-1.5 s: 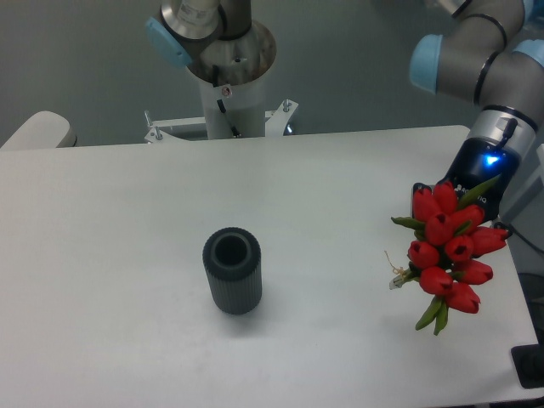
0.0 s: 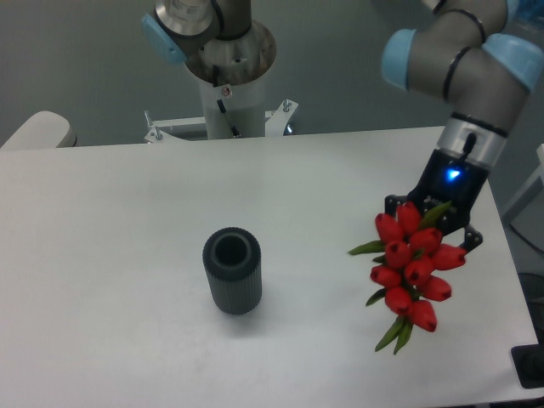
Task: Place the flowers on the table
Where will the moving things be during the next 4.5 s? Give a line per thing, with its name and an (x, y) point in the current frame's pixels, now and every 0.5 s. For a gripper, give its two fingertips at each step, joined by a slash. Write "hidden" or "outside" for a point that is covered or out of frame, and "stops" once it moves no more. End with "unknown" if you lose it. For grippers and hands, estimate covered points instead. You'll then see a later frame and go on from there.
red tulip bouquet: (411, 267) (388, 275) (379, 280) (366, 278) (362, 286) (348, 285) (342, 284) stops
gripper: (408, 285)/(388, 274) (411, 270)/(391, 262) (398, 268)/(380, 261) (379, 266)/(362, 260) (379, 274)/(358, 265) (407, 283)/(361, 264) (426, 305)/(372, 283) (451, 297)/(397, 266) (470, 268)/(423, 231) (468, 266)/(423, 228)

